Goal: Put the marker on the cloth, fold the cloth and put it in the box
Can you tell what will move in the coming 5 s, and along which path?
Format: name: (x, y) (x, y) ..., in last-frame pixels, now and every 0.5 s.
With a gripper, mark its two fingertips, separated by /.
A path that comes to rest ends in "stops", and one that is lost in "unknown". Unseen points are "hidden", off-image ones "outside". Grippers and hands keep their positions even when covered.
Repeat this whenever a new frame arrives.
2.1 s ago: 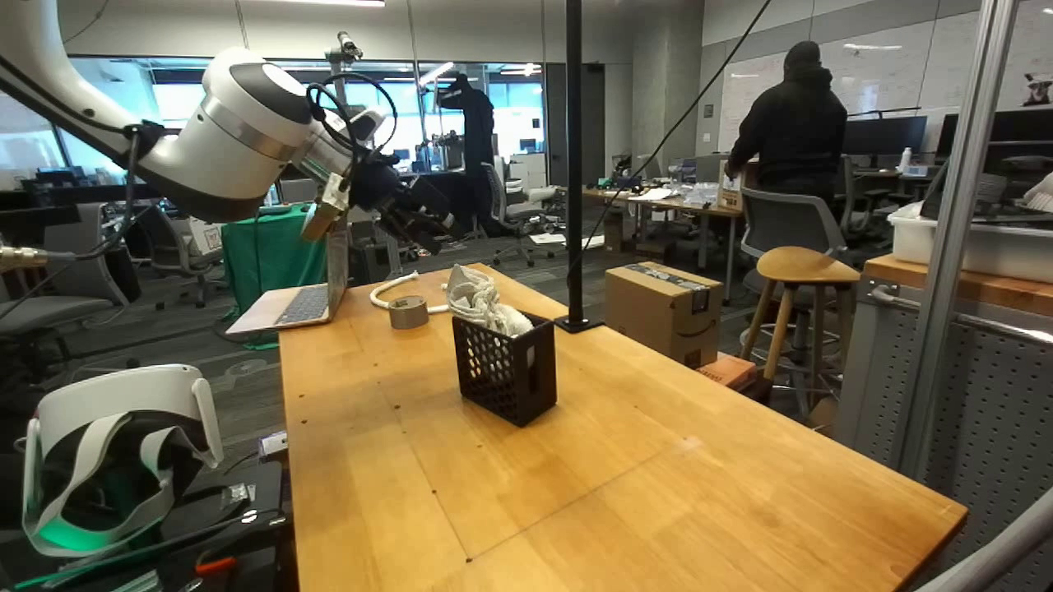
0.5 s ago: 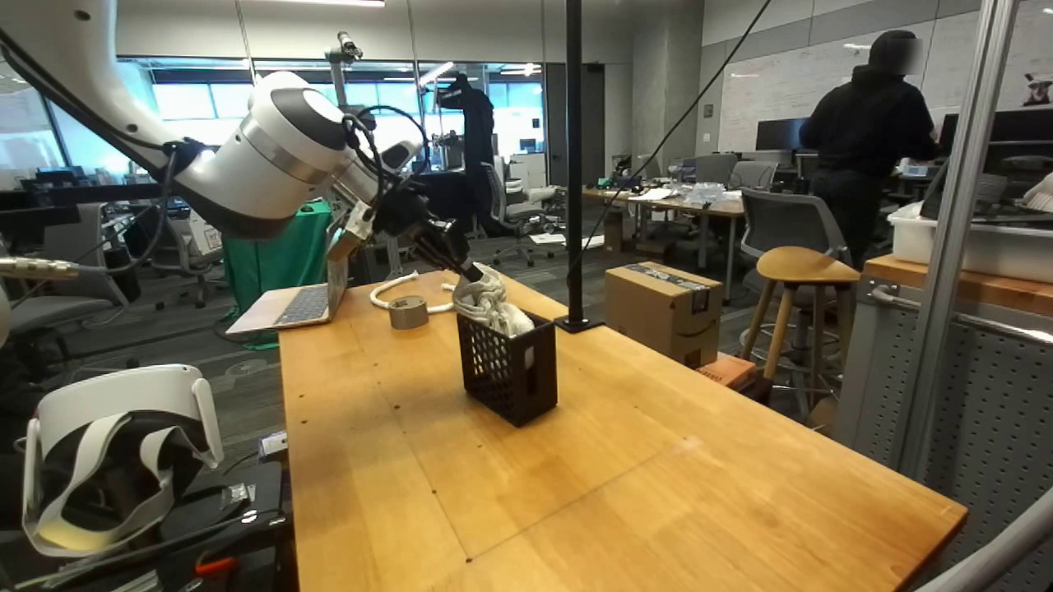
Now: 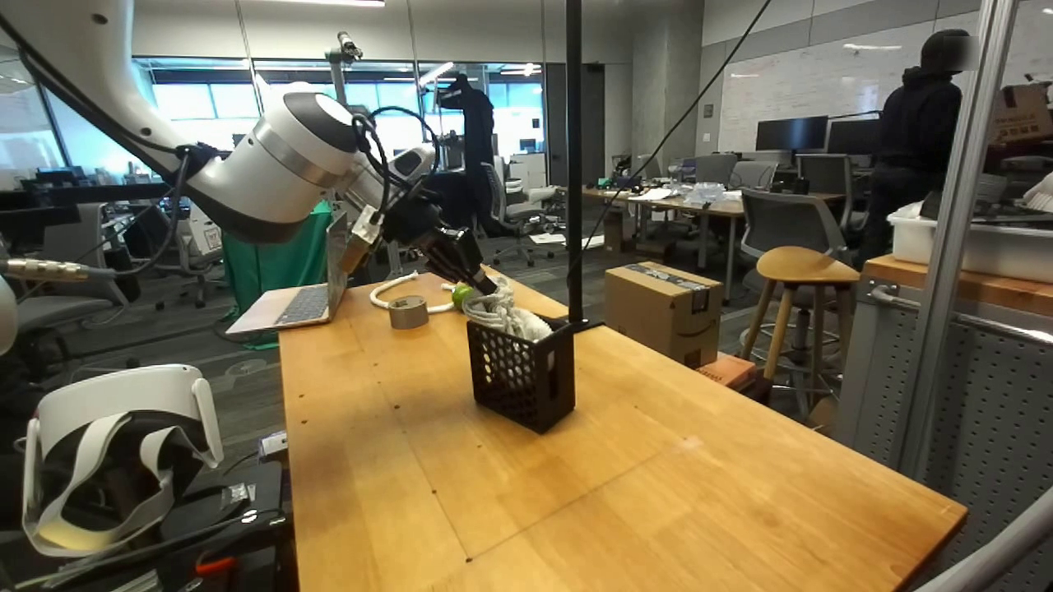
black perforated box: (522, 372) (521, 372) (518, 371) (518, 369) (512, 357) (501, 345) (496, 344) (491, 347) stops
white cloth: (508, 331) (508, 333) (505, 337) (505, 340) (497, 335) (488, 332) (483, 330) (479, 328) stops
gripper: (491, 291)/(489, 292) (493, 299)/(491, 301) (492, 317)/(490, 318) (494, 321)/(492, 323) (487, 318)/(484, 320) (472, 315)/(469, 316) (469, 312)/(466, 313) (478, 307)/(469, 310) (489, 291)/(463, 296) (494, 278)/(464, 283) (490, 283)/(478, 285)

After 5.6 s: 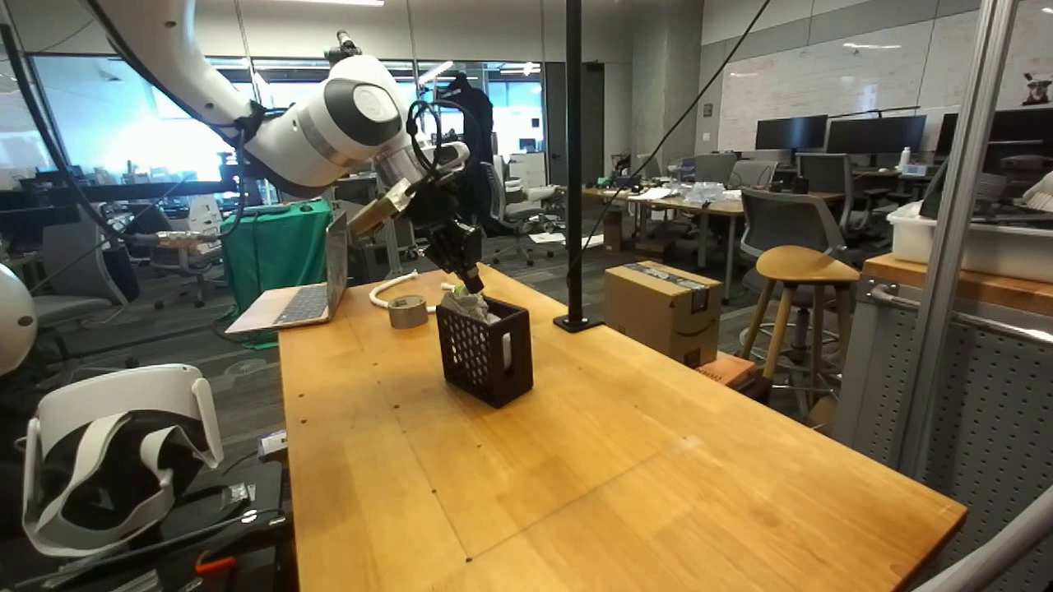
gripper: (479, 289)/(477, 290) (461, 289)/(459, 290) (460, 294)/(457, 294) (459, 308)/(457, 309) (459, 307)/(456, 308) (460, 288)/(457, 288) (463, 297)/(461, 297) (473, 320)/(470, 320) (475, 322)/(473, 322) (474, 321)/(472, 321) (476, 300)/(474, 300)

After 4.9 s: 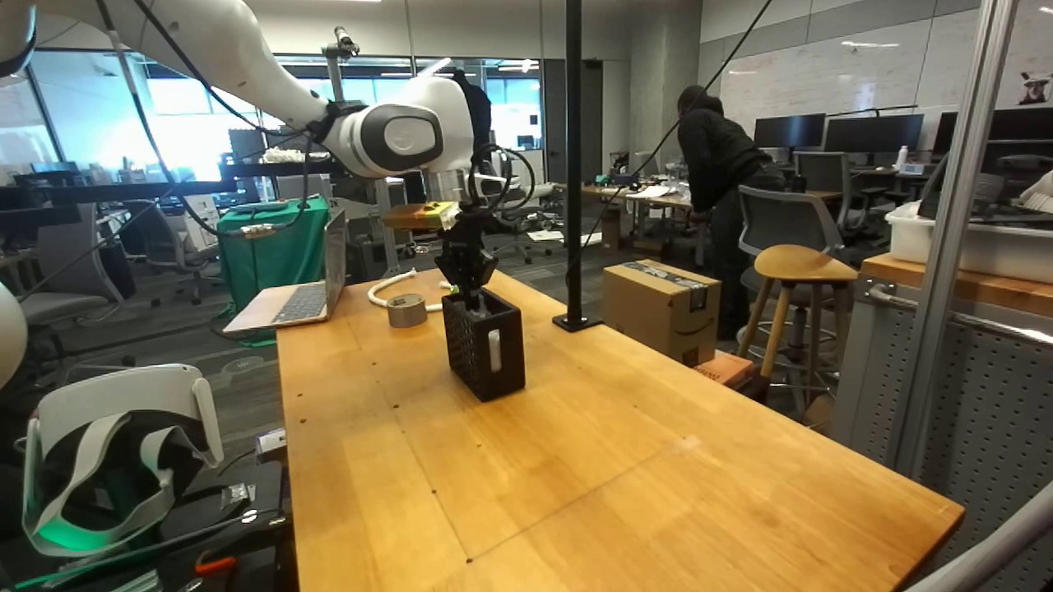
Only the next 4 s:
black perforated box: (484, 344) (484, 344) (484, 344) (483, 343) (475, 339) (458, 332) (437, 323) stops
white cloth: (477, 332) (477, 327) (477, 327) (479, 329) (472, 324) (458, 317) (436, 314) stops
gripper: (475, 308)/(472, 308) (484, 282)/(481, 282) (495, 287)/(493, 287) (470, 315)/(467, 316) (462, 313)/(459, 313) (443, 305)/(441, 305) (420, 305)/(418, 305) (421, 305)/(420, 304) (441, 293)/(439, 292)

